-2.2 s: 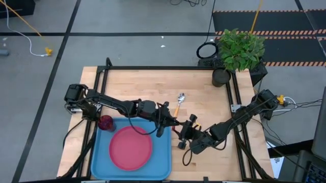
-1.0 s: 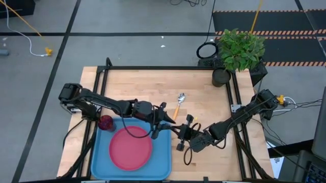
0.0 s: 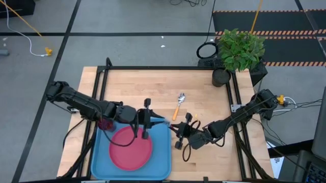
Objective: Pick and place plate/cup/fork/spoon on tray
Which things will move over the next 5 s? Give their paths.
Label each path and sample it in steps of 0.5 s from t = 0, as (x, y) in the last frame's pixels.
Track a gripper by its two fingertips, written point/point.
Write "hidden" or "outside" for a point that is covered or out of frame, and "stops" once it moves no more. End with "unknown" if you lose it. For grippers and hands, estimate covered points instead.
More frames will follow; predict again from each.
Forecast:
fork with pink handle: (170, 125) (170, 124) (169, 124) (168, 124) (166, 127) (163, 133) (160, 141) (157, 143) (156, 145) (155, 146) (155, 149)
robot's left gripper: (164, 118)/(164, 121) (163, 118)/(163, 122) (162, 117)/(163, 124) (165, 118)/(165, 120) (164, 120)/(164, 120) (161, 124)/(161, 124) (158, 128)/(158, 128) (160, 133)/(160, 133) (158, 135)/(158, 135) (156, 131)/(156, 132) (155, 132)/(155, 133)
robot's right gripper: (169, 126)/(169, 125) (169, 125)/(169, 124) (168, 124)/(168, 123) (168, 123)/(168, 122) (167, 124)/(168, 123) (169, 133)/(171, 127) (173, 141)/(174, 134) stops

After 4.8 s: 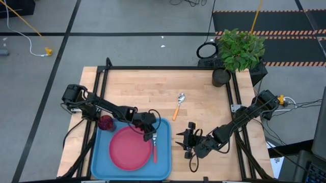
robot's left gripper: (155, 131)/(155, 132) (154, 131)/(155, 133) (155, 128)/(155, 130) (155, 116)/(155, 118) (150, 98)/(150, 100) (150, 93)/(150, 96) stops
robot's right gripper: (175, 141)/(176, 135) (174, 142)/(175, 135) (174, 142)/(175, 135) (170, 130)/(172, 124) (171, 107)/(175, 103) (175, 106)/(180, 103) (177, 105)/(182, 102) (175, 106)/(180, 103) (176, 108)/(178, 106) (177, 107)/(178, 106) (180, 107)/(180, 107)

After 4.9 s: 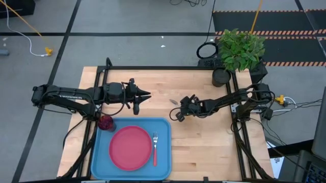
spoon with orange handle: (182, 107) (182, 107) (182, 108) (182, 109) (182, 109) (180, 111) (178, 114) (174, 120) (169, 127) (166, 133) (163, 137)
robot's left gripper: (150, 94)/(151, 96) (150, 94)/(151, 96) (150, 94)/(151, 96) (151, 93)/(151, 96) (151, 93)/(151, 96) (151, 93)/(151, 96) (151, 93)/(151, 96) (151, 93)/(151, 96) (152, 97)/(152, 99) (158, 112)/(159, 116) (156, 115)/(156, 121)
robot's right gripper: (179, 108)/(180, 107) (179, 107)/(179, 107) (178, 108)/(181, 105) (179, 109)/(182, 105) (180, 108)/(181, 107) (179, 109)/(180, 108) (178, 114)/(179, 113) (172, 120)/(173, 119) (171, 130)/(171, 130) (165, 133)/(165, 132) (161, 136)/(162, 135)

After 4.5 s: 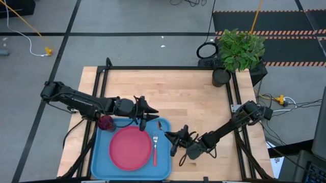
spoon with orange handle: (166, 133) (163, 137) (160, 141) (157, 145) (159, 135) (160, 128) (159, 133) (161, 142) (161, 142) (161, 142) (159, 140)
robot's left gripper: (158, 112)/(159, 116) (156, 115)/(156, 121) (152, 113)/(152, 119) (150, 116)/(149, 122) (147, 116)/(146, 123) stops
robot's right gripper: (165, 133)/(165, 132) (161, 136)/(162, 135) (160, 141)/(160, 140) (158, 147)/(159, 146) (156, 149)/(157, 148) (165, 124)/(165, 124) (159, 135)/(159, 134) (160, 144)/(161, 143) (160, 144)/(161, 144) (161, 141)/(162, 141) (160, 139)/(161, 138)

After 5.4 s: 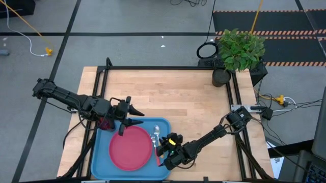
robot's right gripper: (159, 138)/(161, 137) (157, 148)/(158, 145) (156, 147)/(156, 147) (157, 145)/(157, 145) (158, 151)/(158, 151) (161, 150)/(161, 150) (163, 154)/(163, 154) (164, 156)/(164, 156) (164, 158)/(164, 158) (163, 154)/(163, 154) (163, 153)/(163, 153)

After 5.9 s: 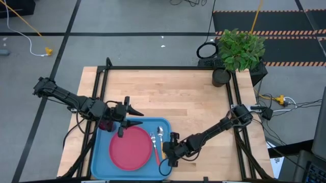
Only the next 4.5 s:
spoon with orange handle: (162, 142) (162, 142) (162, 142) (162, 142) (162, 144) (162, 147) stops
robot's right gripper: (166, 151)/(166, 151) (163, 152)/(163, 152) (161, 148)/(161, 148) (161, 148)/(161, 148) (162, 154)/(162, 154) (158, 150)/(158, 150) (154, 150)/(154, 150) (154, 154)/(154, 154) (153, 150)/(153, 150) (154, 146)/(154, 146)

